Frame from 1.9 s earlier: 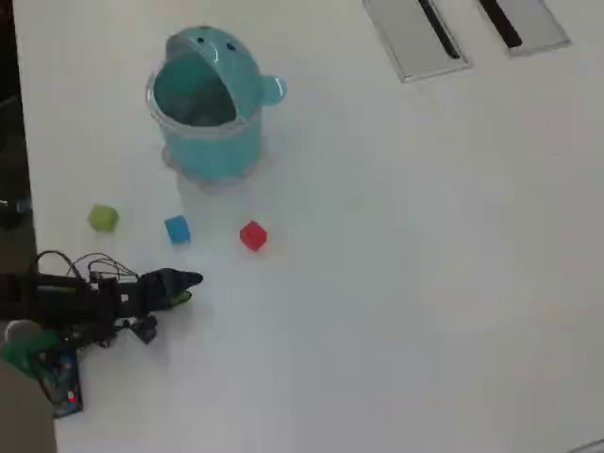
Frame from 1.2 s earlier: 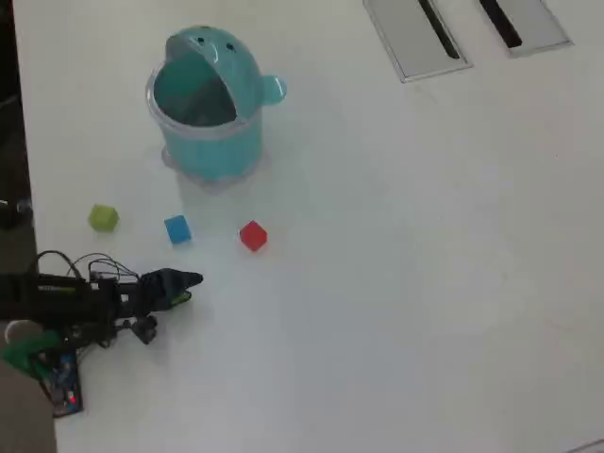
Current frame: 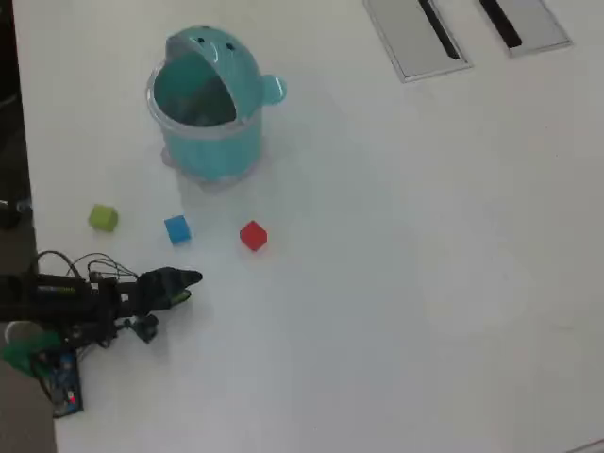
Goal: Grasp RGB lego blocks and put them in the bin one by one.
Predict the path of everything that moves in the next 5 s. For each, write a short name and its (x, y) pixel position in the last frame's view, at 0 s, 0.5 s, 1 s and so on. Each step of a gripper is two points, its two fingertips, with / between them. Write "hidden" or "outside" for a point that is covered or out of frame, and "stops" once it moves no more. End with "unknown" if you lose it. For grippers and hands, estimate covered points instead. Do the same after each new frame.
red block: (253, 236) (253, 236) (253, 236) (253, 236) (253, 236) (253, 236) (252, 235) (252, 235) (254, 218) (229, 179) (186, 122)
gripper: (198, 282)/(190, 293) (197, 265)/(195, 282) (196, 233)/(203, 251) (193, 221)/(202, 236) (217, 228)/(226, 242) (236, 230)/(244, 245) (244, 230)/(253, 244) (246, 230)/(254, 243) (247, 219)/(252, 227) (229, 175)/(235, 184) (159, 121)/(170, 126)

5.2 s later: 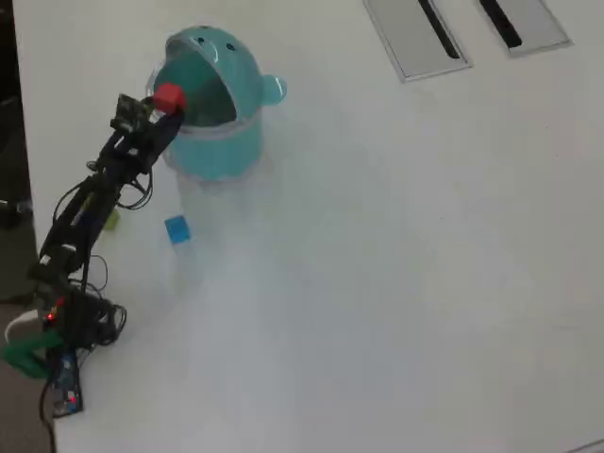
red block: (169, 98) hidden hidden (205, 126) stops
gripper: (165, 100)/(176, 104) (202, 98)/(213, 103) (193, 103)/(211, 110) (179, 147)/(196, 156) (153, 191)/(169, 200) (126, 212)/(144, 214) (103, 241)/(123, 238) (102, 238)/(120, 234) (107, 236)/(121, 233) (119, 228)/(119, 228) (103, 236)/(114, 233)

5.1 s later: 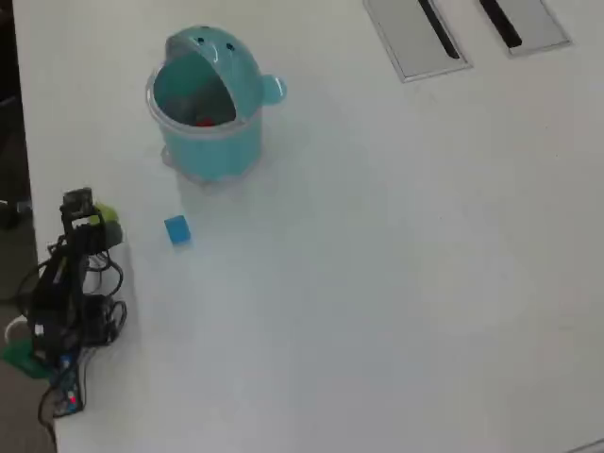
green block: (103, 217) (103, 217) hidden hidden hidden (100, 214) (100, 213) (100, 212) (100, 202) (114, 144) (142, 92)
gripper: (99, 237)/(112, 234) (85, 244)/(98, 238) (90, 234)/(104, 229) (93, 223)/(107, 218) (94, 213)/(108, 209) (90, 206)/(106, 201) (87, 201)/(103, 195) (90, 208)/(104, 203) (96, 206)/(106, 203) (101, 159)/(111, 157) (128, 80)/(140, 83)

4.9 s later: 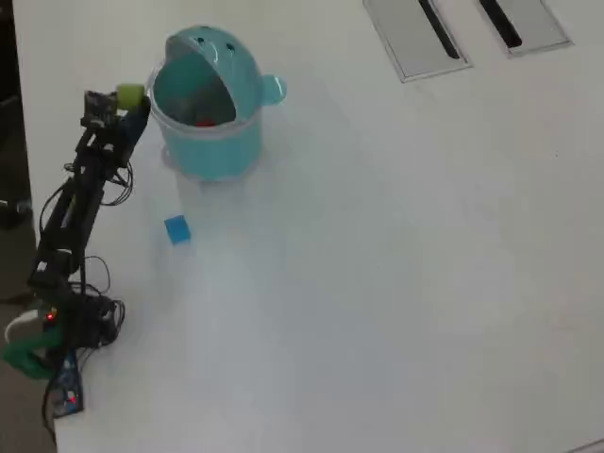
green block: (130, 97) (173, 79) hidden hidden hidden hidden hidden hidden hidden hidden hidden
blue block: (177, 229) (177, 229) (177, 229) (177, 229) (177, 229) (177, 229) (177, 229) (178, 229) (177, 226) (171, 200) (169, 164)
gripper: (125, 91)/(136, 93) (167, 75)/(178, 78) (177, 84)/(192, 86) (150, 121)/(166, 118) (141, 178)/(155, 171) (150, 204)/(165, 198) (161, 221)/(176, 216) (165, 230)/(180, 225) (173, 230)/(183, 227) (168, 212)/(178, 208) (148, 141)/(157, 137)

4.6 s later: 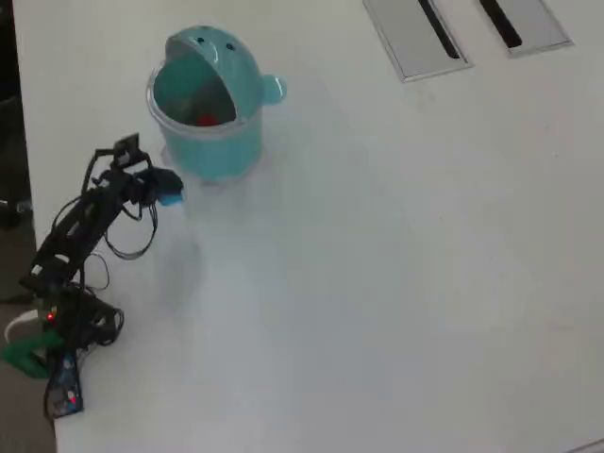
blue block: (169, 193) (170, 154) (170, 115) (171, 92) hidden hidden hidden hidden hidden hidden hidden
gripper: (165, 192)/(175, 188) (144, 131)/(154, 128) (151, 84)/(161, 82) (180, 96)/(190, 96) (179, 90)/(193, 91) (166, 112)/(181, 117) (162, 110)/(177, 117) (163, 129)/(177, 139) (161, 138)/(176, 154) (186, 155)/(196, 176) (205, 177)/(210, 194)

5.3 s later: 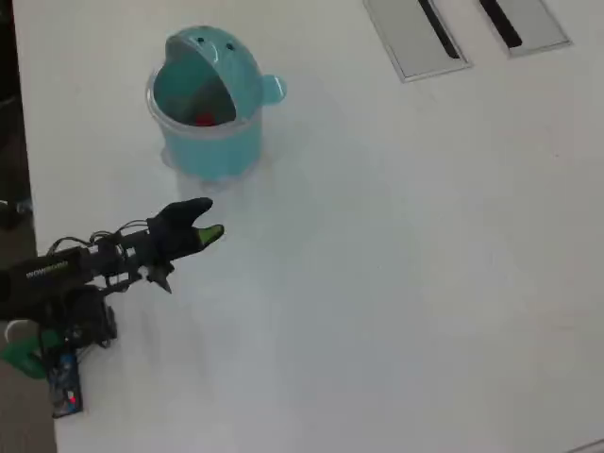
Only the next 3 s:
gripper: (218, 204)/(223, 220) (219, 227)/(223, 241) (211, 245)/(214, 258) (203, 256)/(206, 269) (200, 257)/(203, 269) (204, 268)/(201, 282) (200, 279)/(193, 293)

